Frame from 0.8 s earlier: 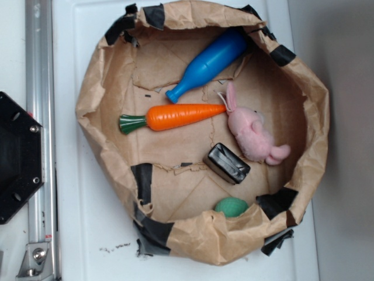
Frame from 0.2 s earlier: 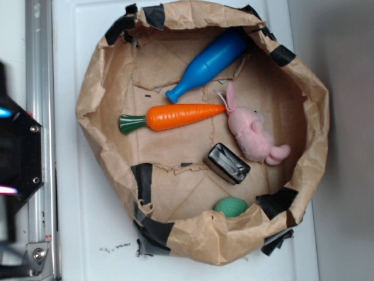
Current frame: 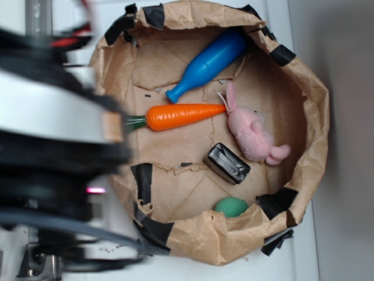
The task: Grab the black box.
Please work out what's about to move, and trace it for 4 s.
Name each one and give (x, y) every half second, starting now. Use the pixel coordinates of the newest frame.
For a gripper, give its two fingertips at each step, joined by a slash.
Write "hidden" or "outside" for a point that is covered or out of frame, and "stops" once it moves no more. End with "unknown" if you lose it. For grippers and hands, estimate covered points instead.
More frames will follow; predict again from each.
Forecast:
pink plush bunny: (254, 132) (254, 132) (254, 132) (255, 133) (263, 134) (270, 136) (272, 140) stops
robot gripper: (38, 167)/(108, 170) (155, 144)/(225, 156) (184, 111)/(240, 129) (184, 116)/(239, 135) (193, 130)/(245, 148) (202, 144)/(251, 162) (207, 151)/(242, 165) (199, 129)/(228, 140) (182, 84)/(213, 89)

